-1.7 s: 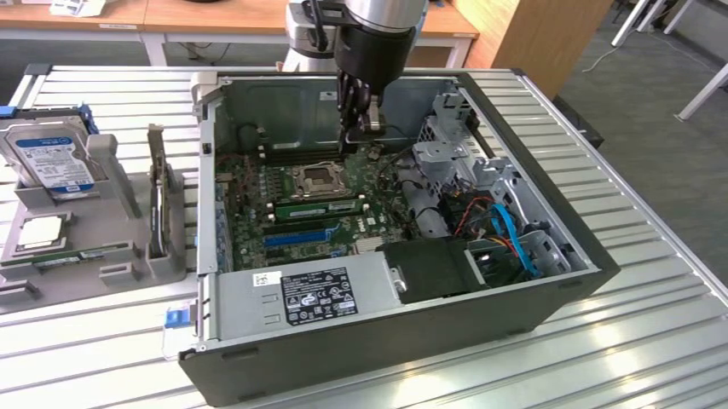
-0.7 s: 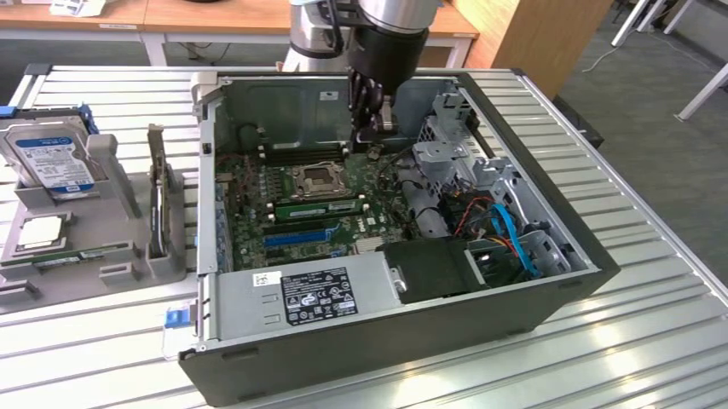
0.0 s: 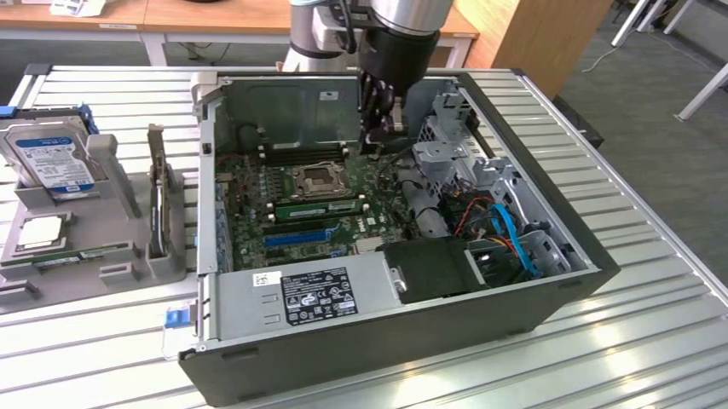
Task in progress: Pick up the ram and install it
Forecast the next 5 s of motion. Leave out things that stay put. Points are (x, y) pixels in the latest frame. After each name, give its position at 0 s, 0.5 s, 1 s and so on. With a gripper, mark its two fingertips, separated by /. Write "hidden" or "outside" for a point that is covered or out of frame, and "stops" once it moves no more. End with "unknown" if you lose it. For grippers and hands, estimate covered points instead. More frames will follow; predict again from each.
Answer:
robot gripper: (367, 155)/(366, 149) (370, 155)/(369, 150) (372, 156)/(371, 151) (372, 158)/(371, 153) (371, 161)/(370, 156) (371, 166)/(370, 160) (370, 170)/(369, 164) (369, 174)/(368, 168) (368, 178)/(367, 172) (366, 181)/(365, 175) (366, 183)/(364, 178)

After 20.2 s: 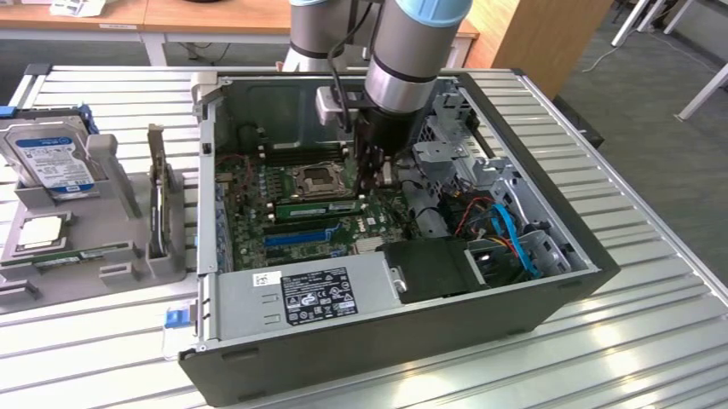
robot gripper: (363, 195)/(362, 190) (364, 194)/(363, 188) (363, 193)/(362, 187) (360, 193)/(359, 187) (352, 193)/(351, 187) (343, 193)/(342, 188) (333, 194)/(333, 189) (325, 195)/(325, 189) (319, 196)/(319, 190) (314, 197)/(314, 191) (310, 197)/(310, 192)

